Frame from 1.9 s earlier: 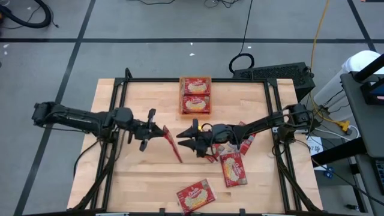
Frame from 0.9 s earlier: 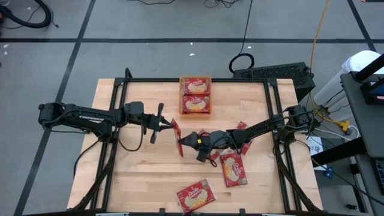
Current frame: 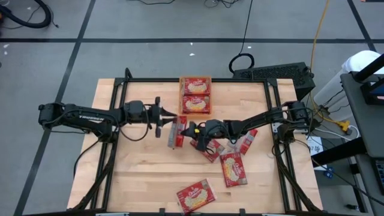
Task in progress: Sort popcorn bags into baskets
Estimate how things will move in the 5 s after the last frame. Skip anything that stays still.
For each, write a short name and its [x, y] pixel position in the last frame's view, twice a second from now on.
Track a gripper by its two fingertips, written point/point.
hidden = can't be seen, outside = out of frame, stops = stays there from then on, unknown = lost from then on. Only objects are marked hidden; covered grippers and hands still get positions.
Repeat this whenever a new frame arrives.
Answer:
red popcorn bag: [177, 132] [173, 117] [172, 110] [177, 105] [189, 98] [192, 102] [194, 104] stops
robot's left gripper: [177, 116]/[177, 119] [174, 110]/[176, 123] [170, 107]/[173, 117] [172, 104]/[172, 105] [178, 95]/[178, 95] [184, 96]/[185, 97] [191, 99]/[192, 100] [186, 96]/[190, 100] [177, 88]/[183, 94] [182, 114]/[185, 120] [188, 135]/[189, 142]
robot's right gripper: [181, 134]/[181, 133] [180, 116]/[180, 116] [179, 108]/[179, 108] [183, 105]/[183, 103] [207, 95]/[209, 90] [218, 98]/[221, 94] [220, 100]/[223, 96] [220, 100]/[223, 96] [219, 106]/[221, 101] [222, 134]/[223, 130] [222, 149]/[224, 146]

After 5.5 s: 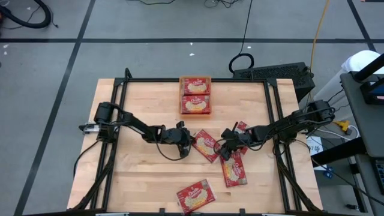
red popcorn bag: [207, 146] [206, 135] [204, 125] [201, 116] [197, 113] [190, 106] [182, 103] [183, 103] [185, 98] [193, 84] [195, 79]
robot's left gripper: [195, 138]/[195, 140] [191, 136]/[191, 137] [175, 112]/[175, 113] [178, 112]/[179, 117] [185, 109]/[187, 117] [184, 107]/[184, 109] [171, 105]/[171, 106] [173, 105]/[173, 106] [173, 103]/[173, 106] [171, 105]/[175, 112] [173, 111]/[176, 119]
robot's right gripper: [217, 152]/[221, 147] [216, 144]/[216, 144] [216, 130]/[216, 130] [217, 112]/[217, 112] [212, 113]/[212, 113] [212, 110]/[213, 108] [209, 108]/[210, 103] [194, 107]/[195, 101] [193, 96]/[193, 96] [202, 80]/[202, 80] [203, 74]/[203, 74]

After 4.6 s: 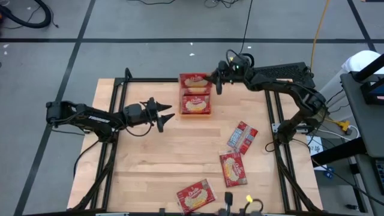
robot's right gripper: [203, 77]/[203, 77] [202, 75]/[202, 75] [203, 76]/[203, 76] [202, 76]/[203, 76] [201, 79]/[201, 78] [201, 79]/[202, 76] [195, 87]/[197, 84] [203, 83]/[204, 82] [204, 77]/[204, 77] [204, 82]/[204, 82] [204, 82]/[204, 82]

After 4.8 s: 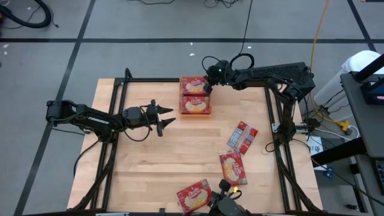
red popcorn bag: [233, 169] [233, 169] [233, 170] [233, 170] [233, 171] [233, 172] [233, 172] [228, 162] [220, 146] [211, 130] [203, 115]
red popcorn bag: [242, 137] [242, 137] [242, 138] [242, 138] [242, 138] [240, 137] [237, 140] [236, 141] [234, 140] stops
robot's left gripper: [174, 110]/[176, 119] [175, 118]/[176, 127] [175, 128]/[175, 137] [174, 122]/[176, 131] [174, 120]/[176, 128] [174, 118]/[176, 126] [174, 119]/[176, 127] [174, 118]/[176, 126] [178, 116]/[180, 124] [199, 114]/[202, 125] [205, 114]/[205, 115]
robot's right gripper: [204, 78]/[204, 78] [215, 103]/[215, 103] [233, 138]/[233, 137] [237, 156]/[240, 153] [233, 157]/[235, 154] [225, 151]/[228, 148] [229, 157]/[231, 154] [221, 154]/[222, 154] [211, 129]/[211, 128] [210, 117]/[210, 117] [210, 112]/[210, 112]

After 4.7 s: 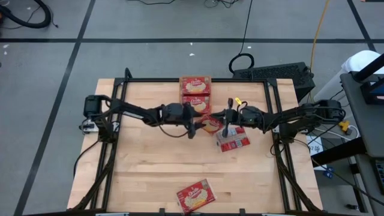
red popcorn bag: [208, 124] [200, 110] [192, 97] [192, 97] [193, 99] [194, 101] [195, 104] [195, 104] [195, 105] stops
robot's left gripper: [204, 116]/[206, 125] [201, 108]/[201, 108] [187, 94]/[187, 95] [186, 96]/[186, 97] [187, 99]/[188, 100] [187, 99]/[190, 100] [185, 101]/[191, 106] [181, 101]/[186, 108] [182, 103]/[184, 108] [177, 100]/[178, 103] [180, 100]/[182, 102]
robot's right gripper: [210, 115]/[210, 115] [211, 107]/[212, 106] [215, 103]/[216, 101] [218, 101]/[220, 98] [218, 101]/[220, 98] [218, 101]/[220, 98] [218, 100]/[220, 98] [218, 99]/[220, 97] [219, 98]/[220, 95] [217, 112]/[218, 109] [216, 113]/[218, 111]

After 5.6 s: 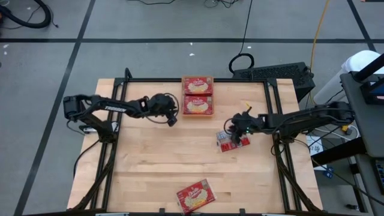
red popcorn bag: [233, 139] [233, 139] [231, 140] [226, 138] [222, 131] [220, 128] [214, 123] [198, 112] [191, 106] [188, 104] [189, 102]
robot's left gripper: [176, 107]/[178, 110] [180, 115]/[181, 118] [183, 120]/[183, 123] [186, 123]/[186, 127] [198, 127]/[199, 136] [209, 131]/[211, 138] [204, 128]/[204, 129] [185, 106]/[185, 107] [180, 104]/[180, 104] [179, 104]/[179, 105] [178, 100]/[178, 101]
robot's right gripper: [227, 129]/[228, 127] [240, 131]/[243, 128] [237, 132]/[242, 129] [230, 126]/[230, 126] [227, 119]/[227, 119] [225, 119]/[225, 119] [226, 115]/[226, 114] [223, 111]/[224, 108] [212, 110]/[212, 110] [201, 107]/[201, 107] [200, 106]/[201, 106]

